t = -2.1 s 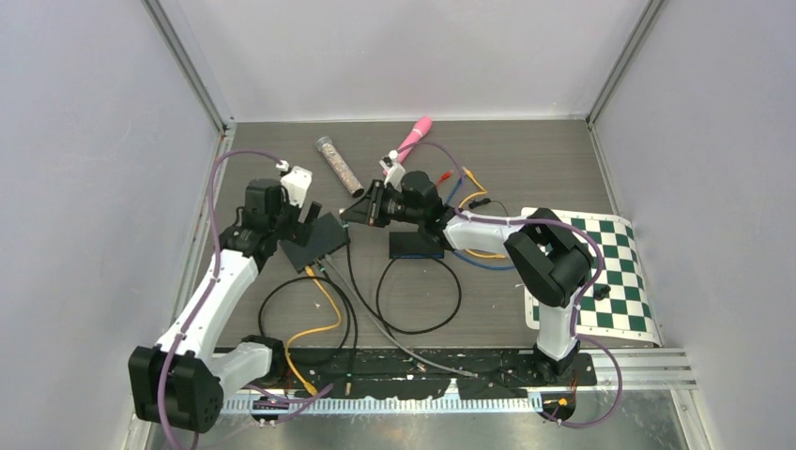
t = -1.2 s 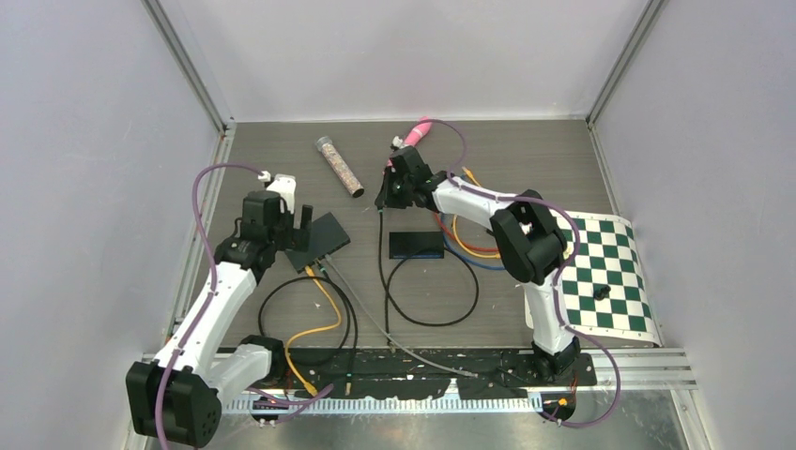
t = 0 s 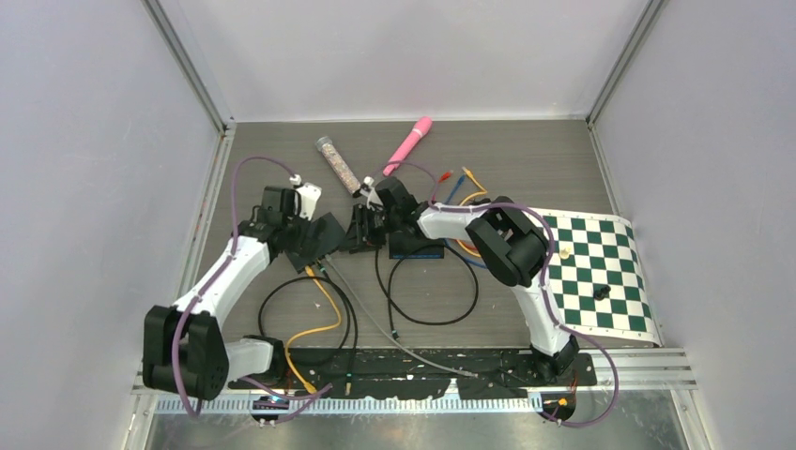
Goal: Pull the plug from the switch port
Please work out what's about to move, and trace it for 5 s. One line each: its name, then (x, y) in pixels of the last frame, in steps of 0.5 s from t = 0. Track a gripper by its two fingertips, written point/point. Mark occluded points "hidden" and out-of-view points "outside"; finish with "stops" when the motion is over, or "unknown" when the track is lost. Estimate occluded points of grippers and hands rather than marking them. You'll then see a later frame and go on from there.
robot's left gripper: (279, 233)/(312, 247) (292, 229)/(321, 247) (296, 239)/(322, 259) stops
robot's right gripper: (341, 248)/(350, 250) (332, 261)/(339, 263) (329, 260)/(336, 262) (329, 260)/(331, 261) (330, 261)/(332, 261) (332, 262)/(333, 262) (331, 257)/(335, 259) stops

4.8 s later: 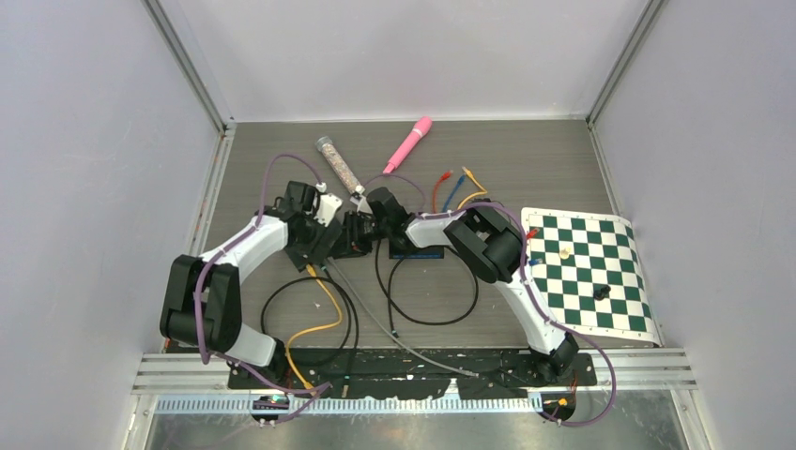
grey ethernet cable: (389, 334) (388, 334) (389, 338) (391, 330) (388, 320) (390, 291) (393, 262) (398, 243) (408, 235) (405, 256) (404, 267)
robot's left gripper: (295, 241)/(320, 258) (296, 242)/(320, 258) (294, 242)/(319, 258) (293, 240)/(319, 256) (277, 211)/(313, 223) (251, 208)/(291, 211) (248, 211)/(288, 212) (248, 212)/(288, 213) (248, 211)/(288, 212) (248, 214)/(288, 215) (252, 215)/(292, 217)
robot's right gripper: (328, 256)/(334, 258) (328, 260)/(329, 260) (332, 264)/(333, 264) (340, 268)/(341, 268) (345, 230)/(345, 230) (362, 198)/(363, 198) (373, 181)/(374, 180) (393, 179)/(394, 179) (388, 163)/(389, 163) (358, 186)/(359, 186) (364, 184)/(367, 184)

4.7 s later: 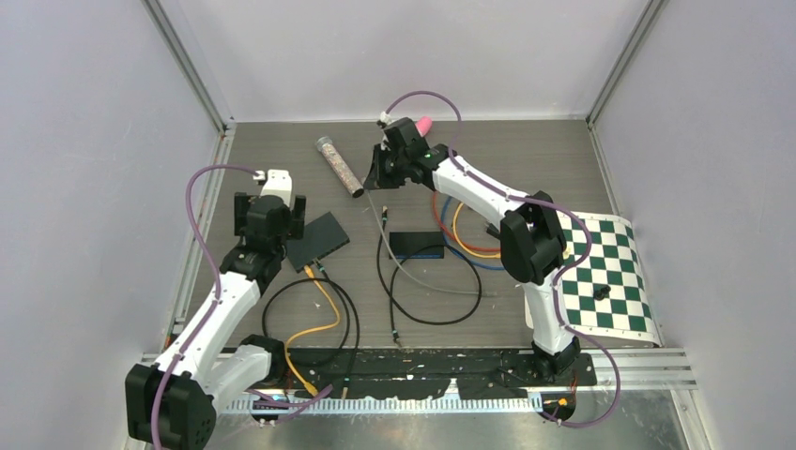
robot's left gripper: (248, 215)/(288, 216) (257, 215)/(296, 218) (269, 215)/(306, 225) (265, 228)/(298, 244) (270, 242)/(300, 259) (277, 249)/(305, 267) (279, 251)/(306, 268) (276, 251)/(303, 267) stops
robot's right gripper: (367, 188)/(368, 188) (363, 195)/(369, 195) (357, 204)/(365, 204) (328, 247)/(335, 248) (326, 259)/(333, 261) (316, 264)/(323, 266) (316, 263)/(317, 263) (318, 264)/(318, 265) (321, 267)/(322, 267) stops

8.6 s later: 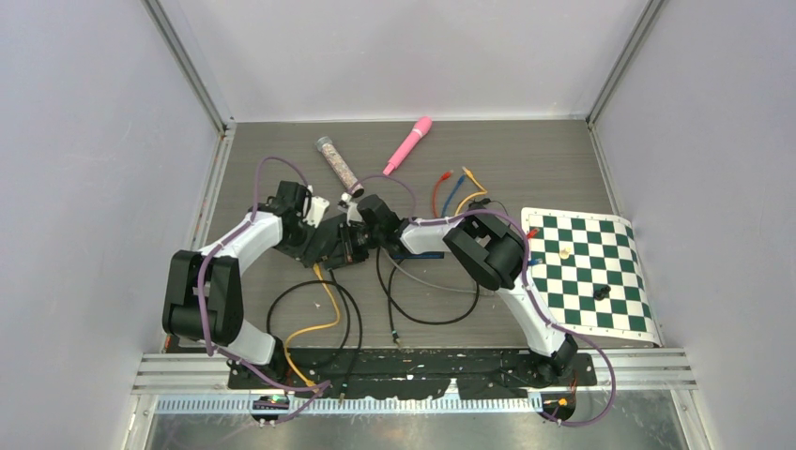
yellow ethernet cable: (313, 327) (315, 327) (317, 327) (319, 327) (321, 327) (323, 327) (325, 327) (327, 327) stops
robot's left gripper: (283, 250)/(310, 263) (284, 254)/(311, 267) (283, 257)/(311, 268) (282, 261)/(311, 271) (277, 243)/(306, 255) (306, 240)/(331, 257) (312, 243)/(336, 260) (315, 247)/(337, 263) (321, 252)/(337, 261) (310, 247)/(332, 258) (307, 242)/(331, 255)
robot's right gripper: (328, 270)/(330, 269) (330, 273)/(331, 273) (330, 274)/(332, 274) (333, 277)/(334, 276) (339, 276)/(340, 275) (344, 275)/(345, 274) (345, 274)/(346, 274) (346, 272)/(347, 272) (348, 273)/(349, 273) (353, 282)/(354, 282) (345, 264)/(352, 265)

